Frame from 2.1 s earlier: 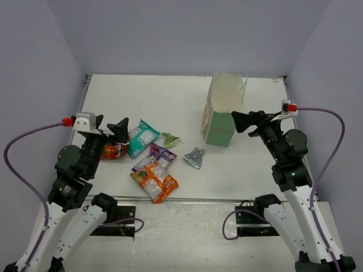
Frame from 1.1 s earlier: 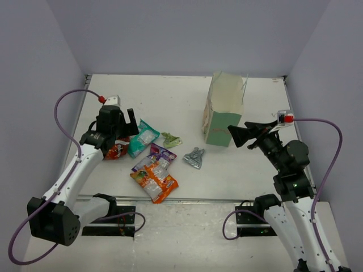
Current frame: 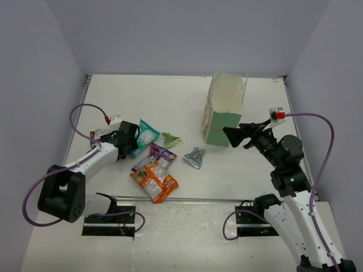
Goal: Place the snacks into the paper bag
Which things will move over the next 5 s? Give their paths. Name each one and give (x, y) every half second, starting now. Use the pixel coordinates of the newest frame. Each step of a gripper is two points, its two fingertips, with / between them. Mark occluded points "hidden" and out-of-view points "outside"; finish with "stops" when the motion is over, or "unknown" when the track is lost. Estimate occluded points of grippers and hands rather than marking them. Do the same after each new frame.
red chip bag: (109, 144) (107, 144) (106, 144) (108, 149) (139, 120) (169, 98) (209, 80) (230, 74) (230, 74) (228, 94) (228, 110)
robot's left gripper: (111, 151)/(128, 145) (114, 149)/(125, 144) (117, 151)/(133, 145) (129, 149)/(129, 149) (134, 103)/(134, 103) (170, 81)/(170, 81) (209, 61)/(209, 61) (237, 55)/(237, 55) (233, 53)/(233, 53) (228, 60)/(228, 60) (226, 54)/(227, 60)
robot's right gripper: (224, 127)/(239, 124) (224, 128)/(239, 124) (224, 128)/(239, 124) (224, 128)/(239, 124) (224, 128)/(239, 124) (245, 121)/(262, 127) (253, 122)/(271, 132) (256, 122)/(273, 132) stops

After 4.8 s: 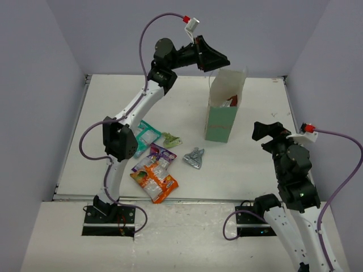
orange candy bag: (154, 182) (154, 182) (154, 182) (154, 182) (154, 182) (154, 182) (154, 182) (156, 176) (166, 156) (185, 123) (218, 97)
robot's left gripper: (227, 57)/(229, 62) (189, 62)/(191, 82) (147, 121)/(164, 125) (131, 127)/(151, 128) (119, 127)/(141, 127) (118, 129)/(140, 129) (115, 130)/(137, 130) stops
robot's right gripper: (257, 122)/(274, 132) (242, 126)/(260, 128) (208, 148)/(221, 139) (180, 168)/(192, 158) (173, 174)/(185, 167) (167, 178)/(178, 172) (166, 181)/(173, 177) (169, 179)/(169, 179) (166, 155)/(167, 155) (189, 114)/(189, 114) (230, 83)/(230, 83)

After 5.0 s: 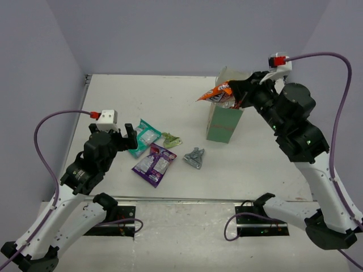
orange candy bag: (221, 95) (222, 93) (225, 99) (226, 103) stops
purple candy bag: (154, 165) (154, 165) (154, 165) (154, 165) (154, 165) (154, 165) (154, 165) (164, 162) (169, 161) stops
robot's left gripper: (113, 131)/(135, 131) (114, 131)/(136, 131) (114, 131)/(136, 131) (115, 130)/(138, 131) (125, 140)/(146, 139) (129, 161)/(147, 155) (133, 171)/(149, 162) (144, 167)/(151, 162) (149, 163)/(149, 163) (150, 140)/(150, 140) (144, 153)/(159, 149)
robot's right gripper: (231, 81)/(231, 81) (228, 81)/(228, 81) (223, 79)/(234, 80) (216, 85)/(232, 80) (201, 120)/(216, 110) (202, 133)/(216, 123) (201, 133)/(215, 123) (201, 133)/(215, 123) (200, 134)/(214, 124) (196, 147)/(208, 139) (189, 173)/(201, 171)

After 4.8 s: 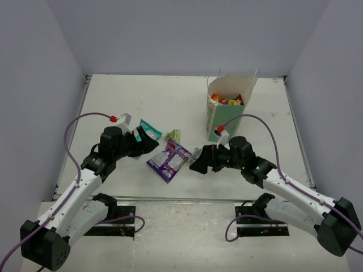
purple candy bag: (169, 161) (169, 161) (169, 161) (169, 161) (168, 161) (164, 161) (166, 128) (205, 113) (227, 90) (233, 76) (233, 82)
robot's left gripper: (144, 147)/(158, 143) (144, 154)/(160, 150) (146, 160)/(161, 156) (153, 154)/(167, 152) (157, 156)/(163, 155) (158, 158)/(158, 158) (150, 117)/(150, 117) (199, 109)/(199, 109) (225, 85)/(225, 86) (231, 75)/(232, 75) (229, 66)/(230, 66)
robot's right gripper: (190, 167)/(202, 163) (181, 168)/(194, 171) (172, 169)/(186, 172) (163, 164)/(177, 167) (161, 163)/(175, 167) (162, 163)/(176, 165) (188, 152)/(201, 151) (211, 157)/(225, 159) (212, 159)/(226, 162) stops

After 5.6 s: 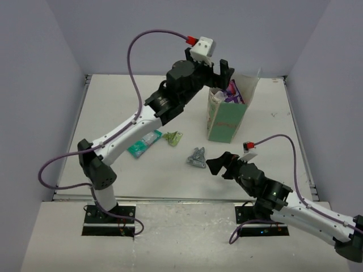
teal candy bag: (140, 138) (140, 138) (140, 138) (140, 138) (140, 138) (140, 138) (140, 138) (139, 138) (157, 138) (168, 138) (181, 142)
small green snack packet: (173, 138) (173, 138) (173, 138) (173, 138) (173, 138) (172, 138) (172, 140) (172, 141) (173, 142) (190, 157) (191, 159)
robot's left gripper: (211, 60)/(233, 69) (139, 98)/(161, 99) (122, 137)/(140, 130) (111, 143)/(125, 132) (116, 145)/(128, 134) (117, 143)/(128, 131) (117, 142)/(129, 131) (118, 141)/(129, 131) (118, 139)/(130, 129) (119, 133)/(131, 124) (118, 131)/(130, 122)
robot's right gripper: (207, 161)/(222, 163) (181, 161)/(198, 158) (144, 141)/(159, 137) (148, 126)/(163, 124) (149, 133)/(163, 131) (148, 135)/(162, 134) (149, 138)/(161, 137) (154, 139)/(154, 139) (158, 135)/(158, 135) (168, 135)/(169, 135) (183, 135)/(183, 135)

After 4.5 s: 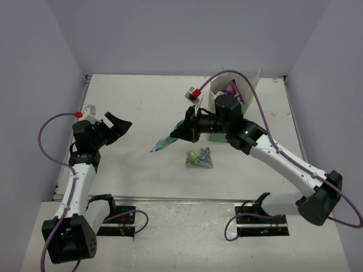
teal candy bag: (169, 138) (183, 143) (192, 131) (208, 100) (233, 79) (238, 75) (233, 82) (223, 103) stops
robot's left gripper: (118, 131)/(130, 123) (118, 130)/(130, 122) (118, 127)/(130, 119) (118, 124)/(130, 117) (118, 122)/(130, 115) (118, 119)/(130, 112) (117, 120)/(130, 113) (117, 121)/(130, 114) (118, 121)/(131, 115) (130, 124)/(144, 119) (130, 125)/(144, 119)
robot's right gripper: (171, 135)/(171, 134) (183, 135)/(183, 135) (195, 120)/(195, 119) (214, 85)/(214, 85) (235, 60)/(235, 60) (238, 62)/(238, 62) (238, 68)/(239, 69) (223, 72)/(234, 73) (205, 117)/(216, 110) (194, 154)/(208, 152) (195, 157)/(213, 157)

